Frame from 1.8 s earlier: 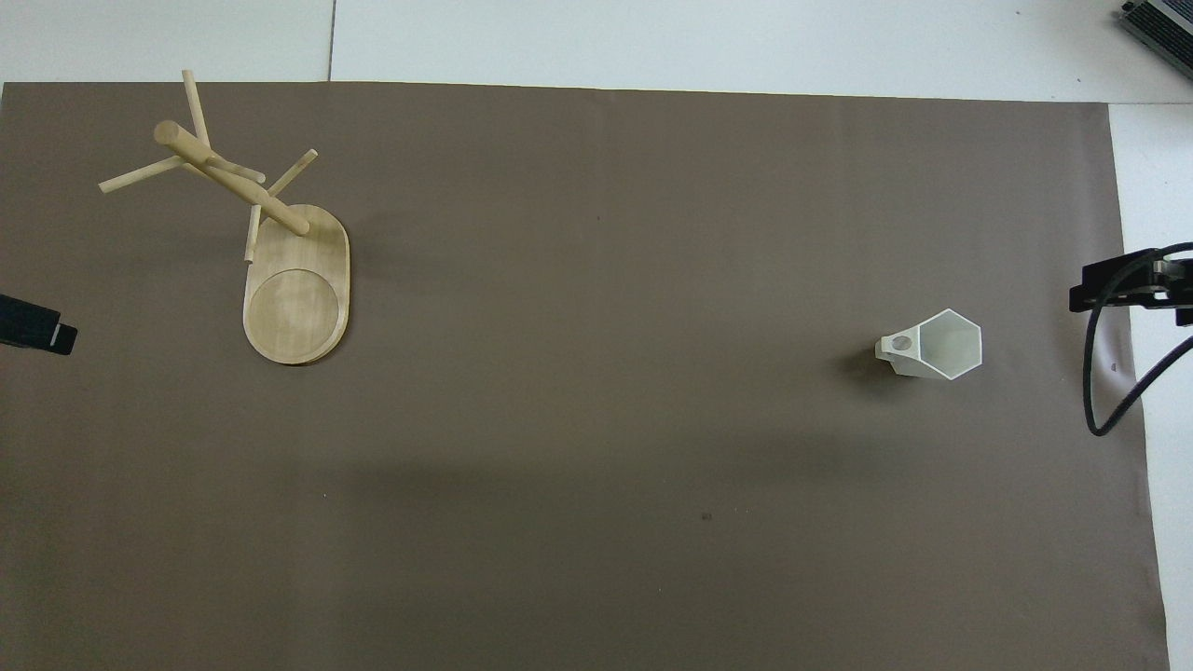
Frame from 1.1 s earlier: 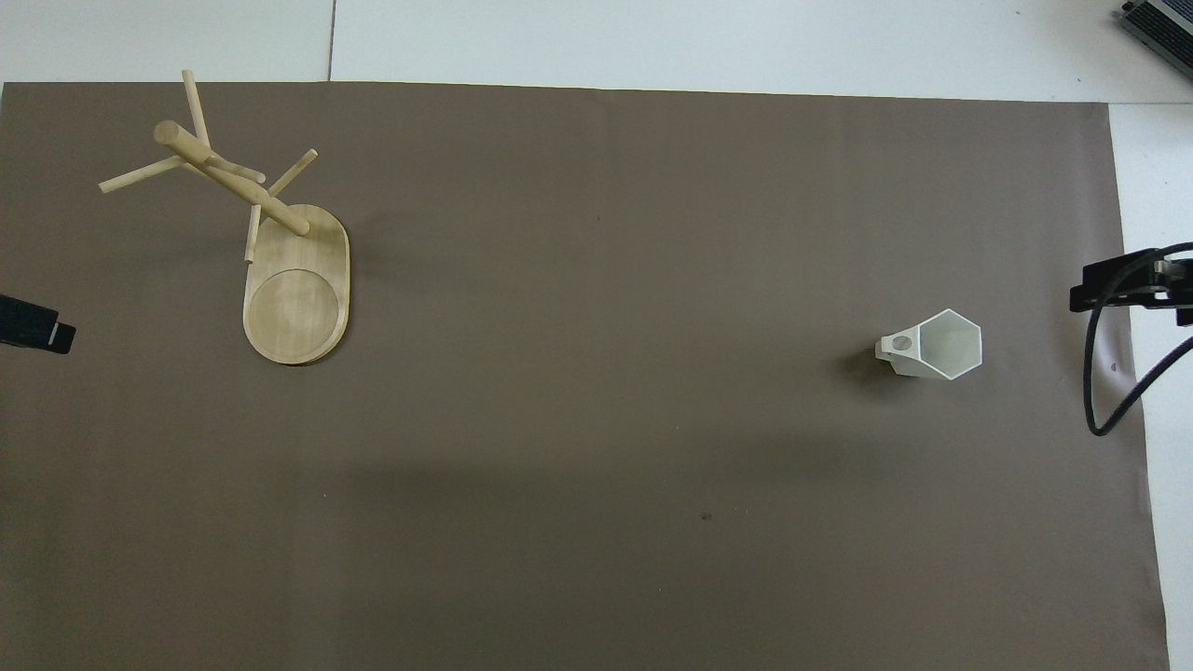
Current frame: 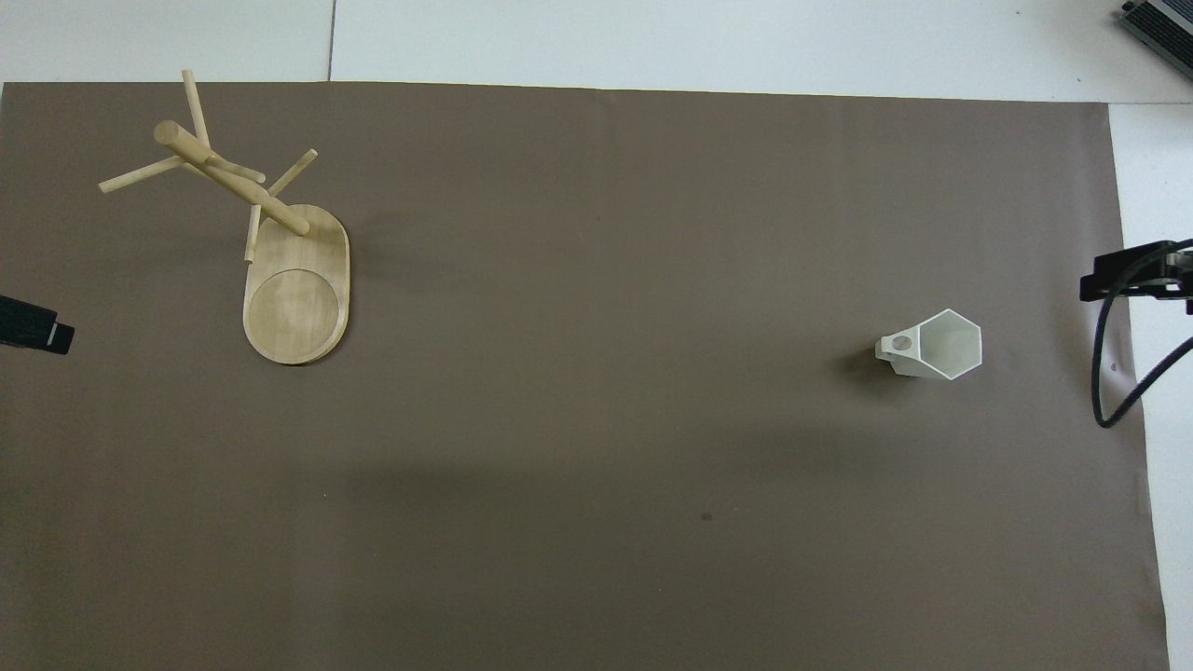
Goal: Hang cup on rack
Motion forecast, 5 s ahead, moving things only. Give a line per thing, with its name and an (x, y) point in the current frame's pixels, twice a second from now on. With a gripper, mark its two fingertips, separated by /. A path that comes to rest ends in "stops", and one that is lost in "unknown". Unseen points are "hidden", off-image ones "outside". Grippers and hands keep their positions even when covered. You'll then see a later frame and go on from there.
robot's left gripper: (56, 339)/outside (56, 340)/outside (55, 342)/outside (55, 343)/outside (31, 342)/outside stops
robot's right gripper: (1190, 301)/(1090, 289) (1190, 302)/(1091, 289) (1188, 300)/(1089, 289) (1136, 290)/(1045, 287) (1072, 301)/(993, 300) (1042, 311)/(968, 312) (1022, 322)/(951, 322) (1016, 328)/(946, 328) (1009, 337)/(940, 337) stops

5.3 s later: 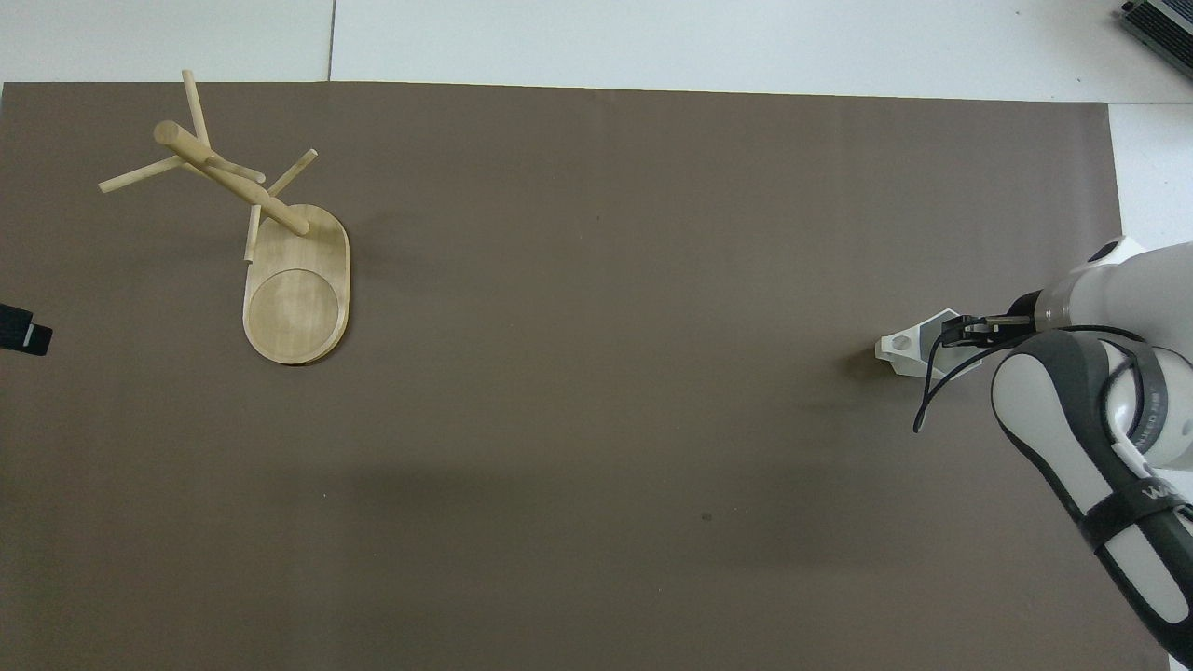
white hexagonal cup: (934, 347) (934, 347) (933, 346) (930, 343) (922, 338) (881, 314) (753, 279) (699, 266) (581, 278) (516, 294) (481, 303)
robot's left gripper: (34, 341)/outside (34, 340)/outside (34, 340)/outside (34, 341)/outside (35, 340)/outside (41, 349)/outside (49, 360)/outside (100, 370)/(18, 385) (153, 324)/(96, 392) (177, 296)/(144, 392) (205, 266)/(201, 368)
robot's right gripper: (994, 340)/(943, 338) (978, 340)/(953, 339) (970, 340)/(957, 339) (964, 338)/(962, 338) (956, 331)/(953, 331) (890, 293)/(887, 293) (781, 271)/(779, 270) (701, 257)/(698, 257) (616, 274)/(613, 273) (564, 294)/(561, 293) (517, 292)/(513, 291)

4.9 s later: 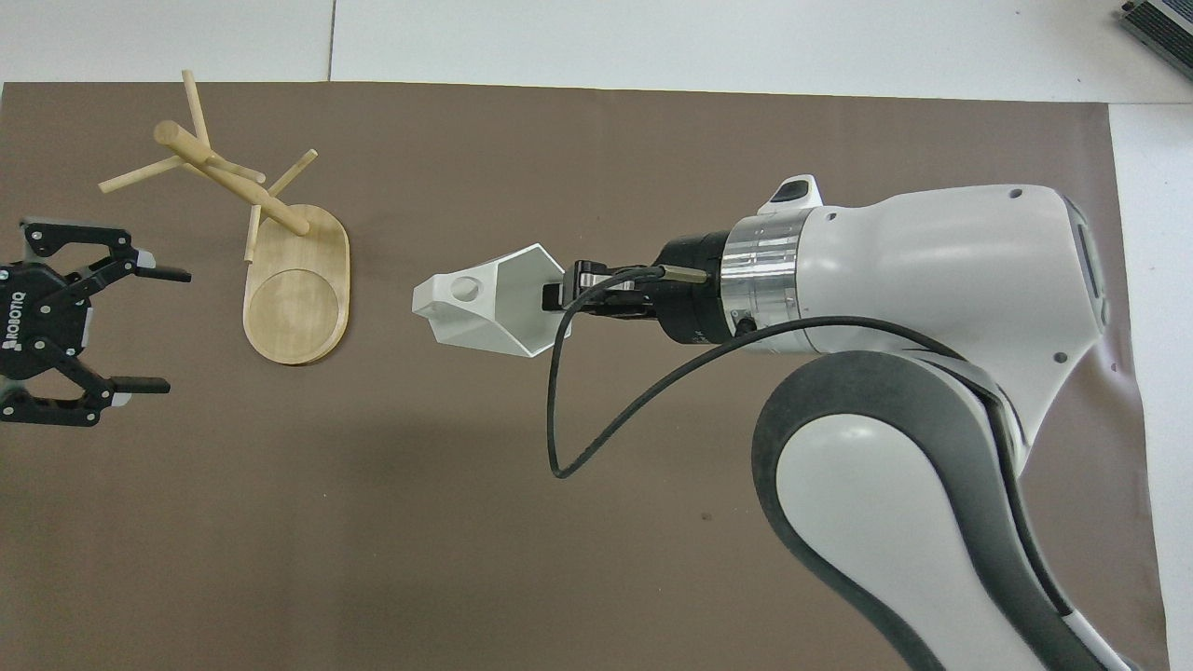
white hexagonal cup: (498, 302) (431, 305) (407, 323) (399, 330) (395, 334) stops
robot's left gripper: (195, 265)/(188, 368) (219, 260)/(223, 362) (228, 253)/(237, 351) (248, 261)/(257, 356) (297, 272)/(304, 368) (331, 285)/(333, 385) (372, 301)/(368, 405) (375, 303)/(371, 408) (374, 309)/(373, 387) stops
robot's right gripper: (532, 296)/(528, 296) (489, 302)/(486, 301) (471, 318)/(467, 317) (461, 327)/(458, 326) (458, 329)/(455, 329) (459, 330)/(455, 329) (459, 330)/(455, 329) (458, 331)/(454, 330) (456, 334)/(452, 334) (458, 334)/(449, 333) (480, 334)/(434, 327)

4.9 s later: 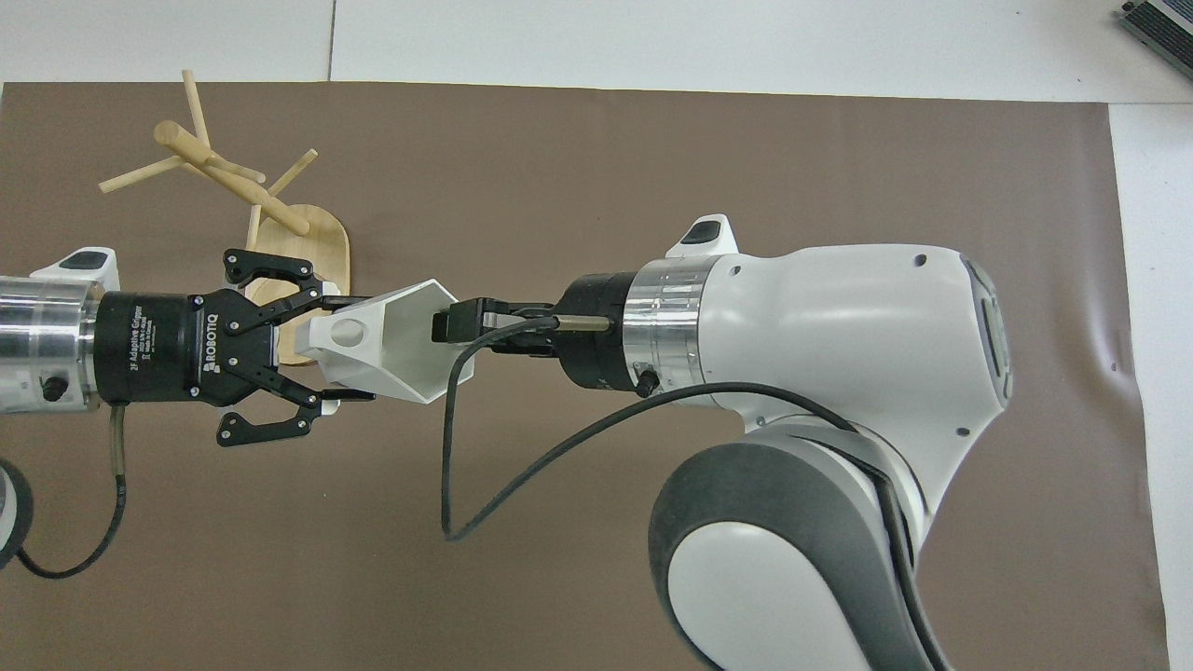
white hexagonal cup: (390, 341) (385, 319) (376, 261) (361, 242) (350, 227) (346, 223) (338, 221) (329, 218) (315, 211) (303, 204) (289, 196)
robot's left gripper: (369, 310)/(370, 389) (356, 285)/(366, 356) (347, 265)/(371, 324) (323, 252)/(357, 294) (322, 250)/(360, 282) (315, 249)/(355, 272) (306, 250)/(347, 271) (291, 243)/(332, 260) (281, 241)/(322, 254) (272, 238)/(313, 249) (255, 228)/(296, 234)
robot's right gripper: (479, 334)/(434, 328) (501, 333)/(427, 321) (517, 326)/(436, 311) (643, 266)/(573, 243) (815, 228)/(747, 216) (954, 235)/(875, 231) (1052, 235)/(967, 226) (1081, 237)/(992, 234) (1114, 251)/(1022, 247) (1128, 253)/(1035, 248) (1129, 256)/(1036, 251)

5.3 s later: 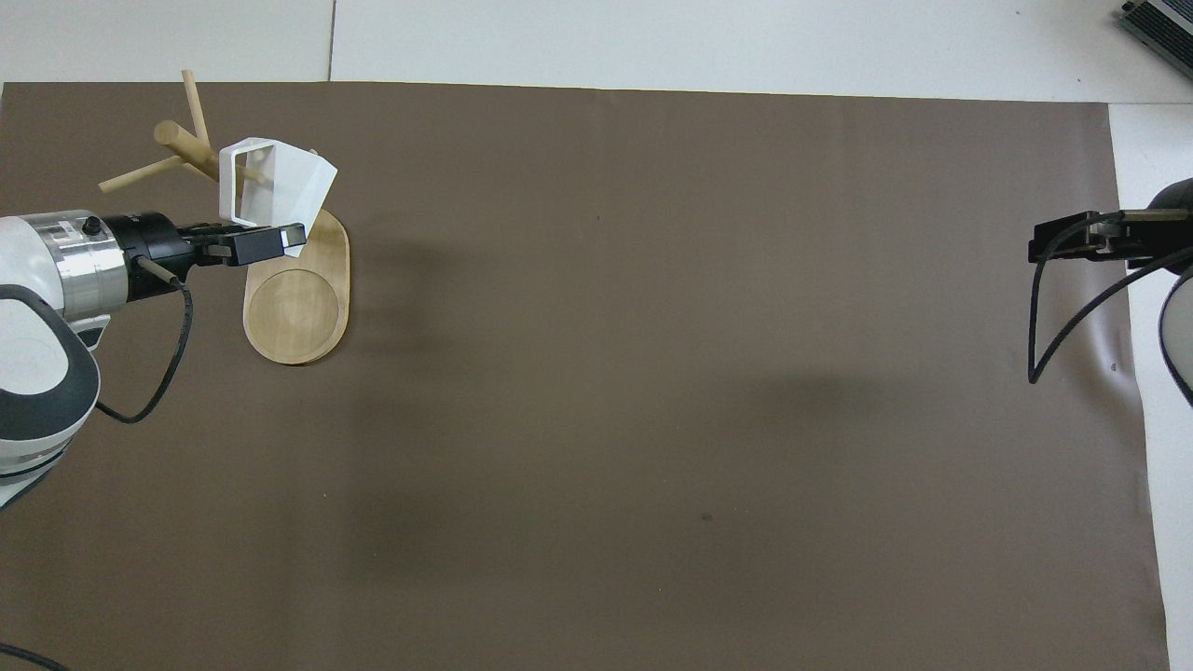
robot's left gripper: (256, 229)/(296, 232) (257, 231)/(296, 230) (246, 231)/(285, 227) (247, 233)/(285, 228) (247, 233)/(286, 227) (248, 233)/(286, 227) (234, 234)/(286, 227) (230, 241)/(284, 239) (200, 254)/(262, 267) (181, 235)/(241, 296) (188, 239)/(209, 329)
robot's right gripper: (1129, 257)/(1036, 251) (1129, 257)/(1036, 251) (1129, 257)/(1036, 251) (1132, 254)/(1038, 248) (1134, 260)/(1039, 251) (1164, 268)/(1063, 259) (1179, 280)/(1076, 270) (1189, 289)/(1082, 279) outside/(1101, 284) outside/(1110, 284) outside/(1123, 283)

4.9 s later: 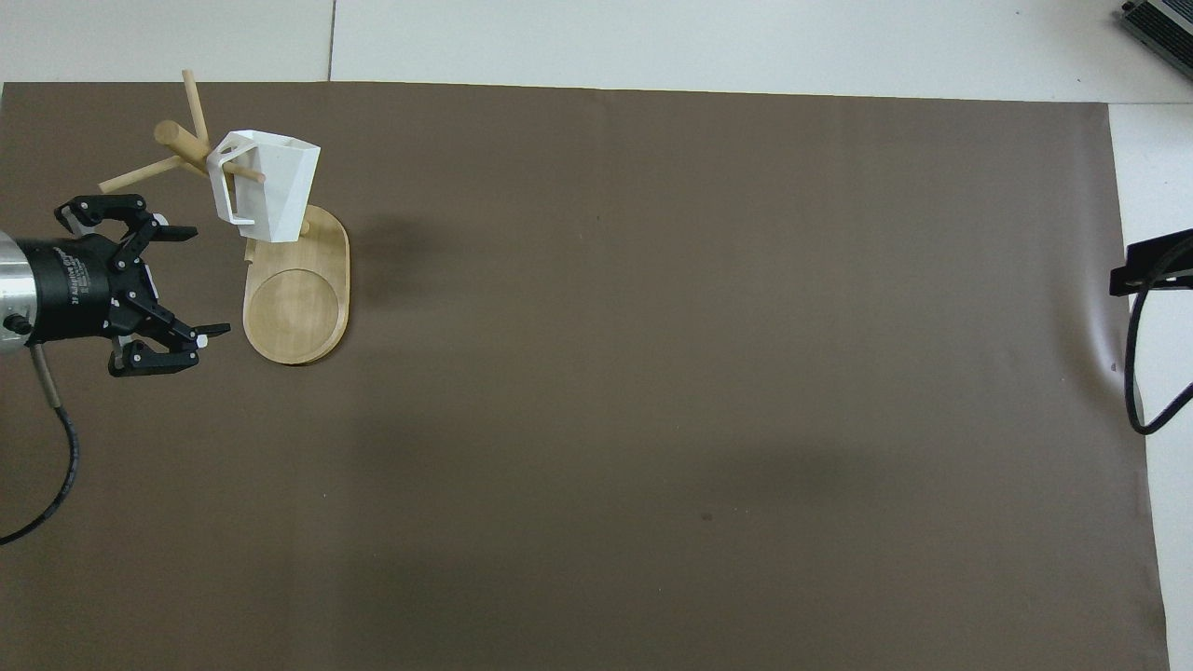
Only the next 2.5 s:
robot's left gripper: (188, 237)/(215, 326) (153, 246)/(125, 331) (130, 262)/(52, 313) (94, 287)/outside (72, 346)/outside (55, 352)/outside

